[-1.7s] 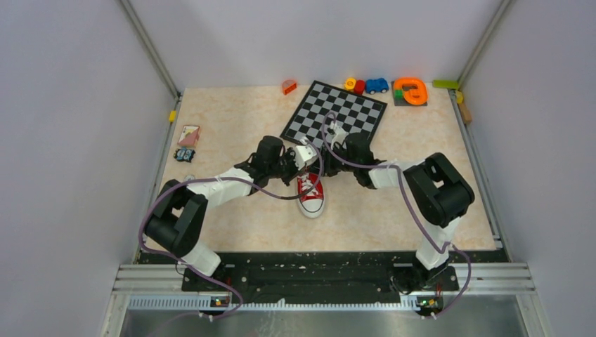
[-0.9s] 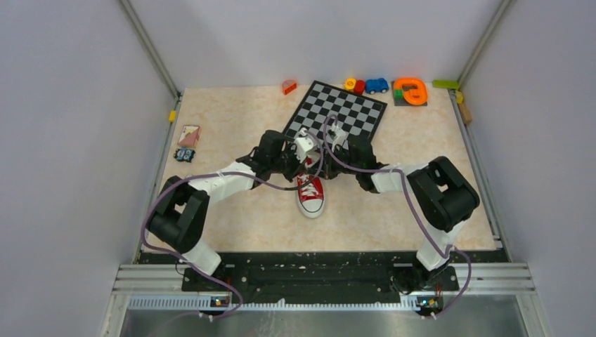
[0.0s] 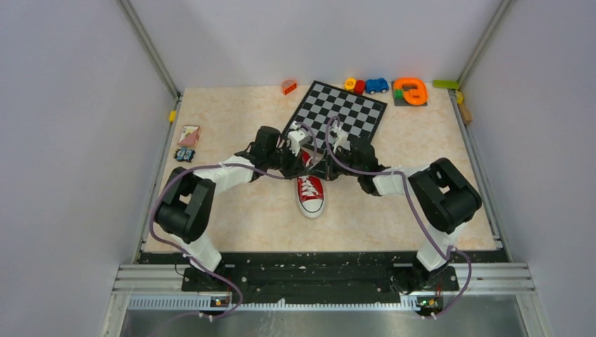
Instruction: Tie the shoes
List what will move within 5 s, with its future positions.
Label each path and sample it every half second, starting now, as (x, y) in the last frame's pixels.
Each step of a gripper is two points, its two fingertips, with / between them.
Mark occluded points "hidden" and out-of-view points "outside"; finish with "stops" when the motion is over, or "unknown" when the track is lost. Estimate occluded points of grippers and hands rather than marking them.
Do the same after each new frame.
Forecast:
robot's right gripper: (308, 172)/(308, 172) (307, 171)/(307, 171) (305, 172)/(306, 172) (308, 171)/(309, 171) (312, 179)/(312, 179) (310, 178)/(310, 178) (308, 174)/(308, 174) (306, 174)/(308, 174) (306, 178)/(309, 176) (316, 175)/(321, 170) (323, 170)/(330, 166)

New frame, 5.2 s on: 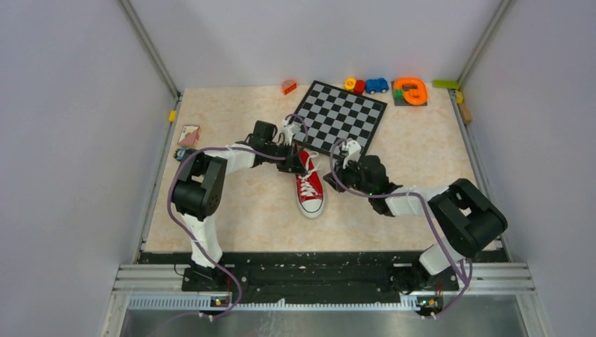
robot's right gripper: (324, 176)/(325, 176) (314, 178)/(315, 178) (307, 179)/(308, 178) (305, 175)/(309, 174) (309, 170)/(315, 173) (309, 176)/(312, 179) (307, 174)/(308, 175) stops

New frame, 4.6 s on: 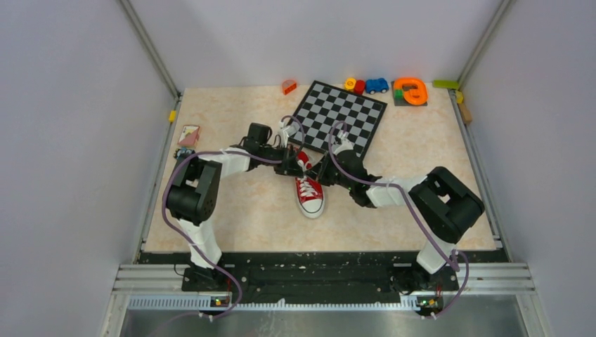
robot's right gripper: (305, 172)/(305, 172) (303, 174)/(303, 174) (304, 172)/(304, 172) (303, 173)/(305, 174) (312, 170)/(316, 170) (321, 184)/(321, 184) (313, 187)/(314, 187) (308, 184)/(310, 184) (305, 181)/(309, 180) (302, 177)/(308, 174) (311, 171)/(319, 170)

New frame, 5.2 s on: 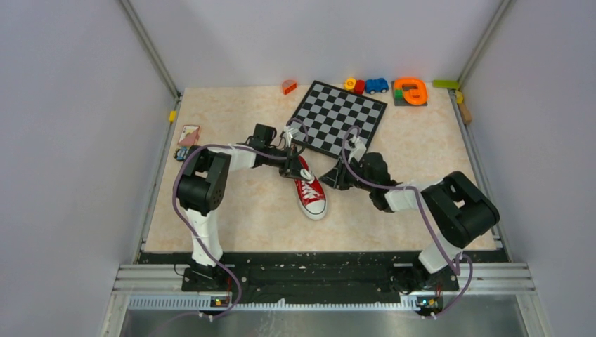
robot's right gripper: (320, 178)/(323, 177) (317, 180)/(318, 179) (312, 178)/(314, 178) (308, 177)/(310, 176) (306, 174)/(309, 174) (316, 175)/(321, 174) (318, 179)/(319, 179) (311, 178)/(312, 177) (309, 177)/(311, 176) (307, 175)/(309, 174) (305, 173)/(305, 173)

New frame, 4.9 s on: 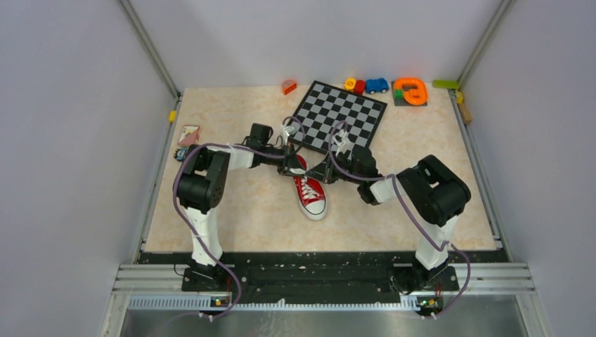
robot's right gripper: (305, 173)/(305, 173) (304, 173)/(304, 173) (304, 173)/(304, 173) (303, 174)/(304, 173) (304, 173)/(307, 172) (304, 173)/(309, 171) (312, 172)/(318, 170) (322, 176)/(322, 176) (315, 180)/(315, 180) (310, 180)/(312, 180) (308, 179)/(309, 179)

